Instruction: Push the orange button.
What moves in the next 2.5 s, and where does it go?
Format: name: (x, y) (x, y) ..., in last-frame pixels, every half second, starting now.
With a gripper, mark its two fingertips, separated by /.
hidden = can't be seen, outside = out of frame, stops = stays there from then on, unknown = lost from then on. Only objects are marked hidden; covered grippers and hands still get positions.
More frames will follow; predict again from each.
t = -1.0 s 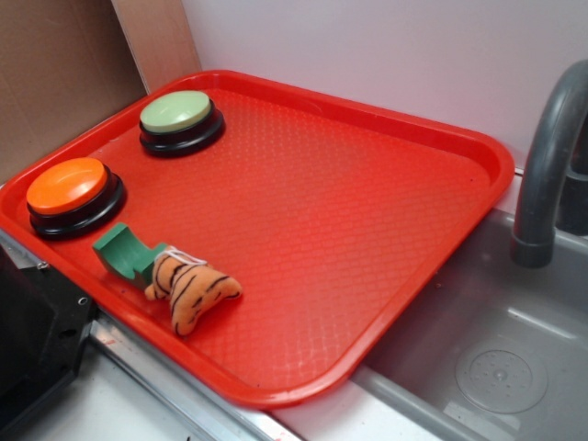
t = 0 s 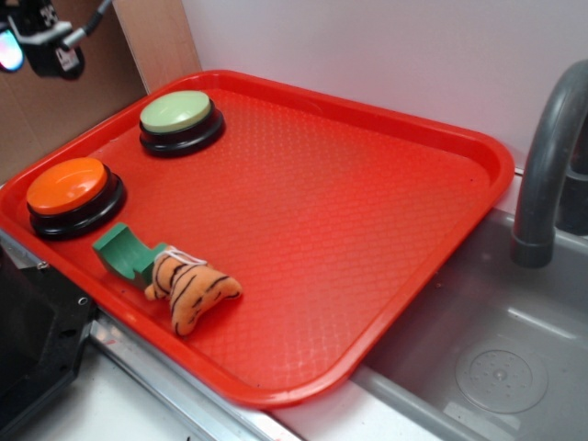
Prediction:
robot's right gripper: (22, 66)/(71, 72) (41, 136)/(73, 151) (56, 157)/(87, 175) (68, 160)/(99, 183) (51, 139)/(86, 160) (47, 118)/(81, 136)

